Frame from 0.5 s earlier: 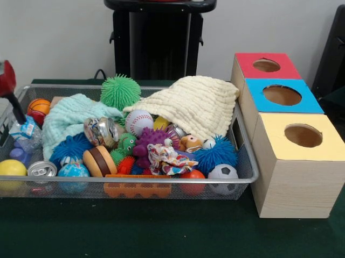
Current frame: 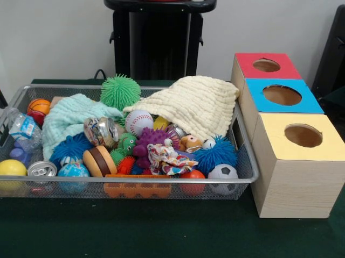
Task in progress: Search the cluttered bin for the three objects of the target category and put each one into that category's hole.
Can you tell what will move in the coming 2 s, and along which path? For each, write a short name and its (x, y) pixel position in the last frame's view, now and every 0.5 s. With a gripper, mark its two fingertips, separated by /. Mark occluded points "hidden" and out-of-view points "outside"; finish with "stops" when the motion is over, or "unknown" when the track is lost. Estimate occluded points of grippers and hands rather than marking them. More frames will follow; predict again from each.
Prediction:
gripper: outside (11, 103)/outside (26, 91)/(7, 96) (35, 88)/(17, 93) (42, 95)/(23, 101)

